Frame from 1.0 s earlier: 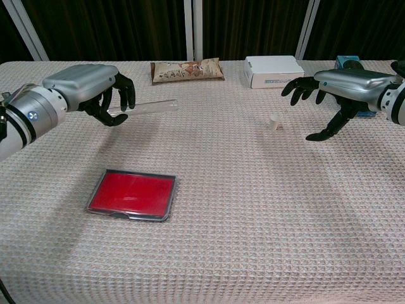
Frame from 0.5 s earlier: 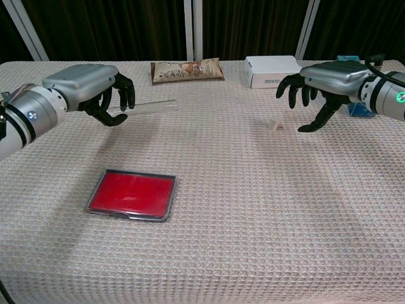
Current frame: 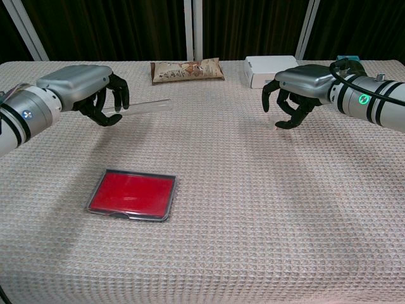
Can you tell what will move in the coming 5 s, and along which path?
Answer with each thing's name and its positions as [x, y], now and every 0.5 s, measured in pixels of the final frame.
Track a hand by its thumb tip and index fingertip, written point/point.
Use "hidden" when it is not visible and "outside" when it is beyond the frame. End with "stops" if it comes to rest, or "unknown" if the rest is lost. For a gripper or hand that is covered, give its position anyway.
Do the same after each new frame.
clear glass test tube: [129, 110] [130, 112] [129, 112] [137, 106] [162, 91] [177, 85] [184, 83] [186, 82] [186, 81] [183, 83] [164, 94]
small white stopper: [274, 122] [274, 122] [273, 122] [271, 87] [258, 19] [231, 19] [220, 27] [214, 30] [211, 33] [213, 38] [201, 65]
left robot hand: [120, 116]/[126, 107] [121, 118]/[127, 109] [121, 118]/[126, 109] [128, 113]/[134, 103] [153, 100]/[159, 91] [171, 97]/[175, 88] [177, 95]/[182, 87] [180, 94]/[184, 86] [180, 93]/[184, 85] [177, 94]/[181, 86] [158, 101]/[163, 93]
right robot hand: [277, 125]/[266, 110] [278, 125]/[268, 113] [276, 124]/[270, 115] [274, 88]/[269, 79] [264, 17]/[257, 5] [236, 18]/[229, 4] [225, 26]/[218, 12] [219, 30]/[213, 16] [216, 34]/[208, 15] [223, 46]/[206, 8] [265, 38]/[249, 0]

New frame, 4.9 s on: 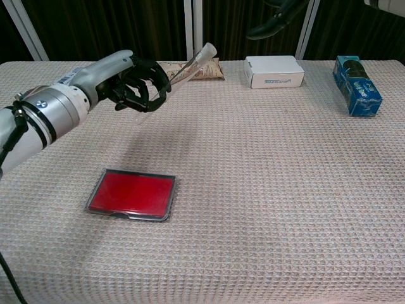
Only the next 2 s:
clear glass test tube: [170, 89] [140, 111] [147, 124] [147, 122] [147, 121]
small white stopper: [206, 54] [183, 109] [192, 125] [192, 123] [192, 121]
left robot hand: [164, 98]/[169, 89] [134, 117]/[140, 108] [139, 124]/[148, 116] outside outside
right robot hand: [248, 35]/[231, 0] [331, 47]/[320, 0] [346, 64]/[373, 24] outside outside

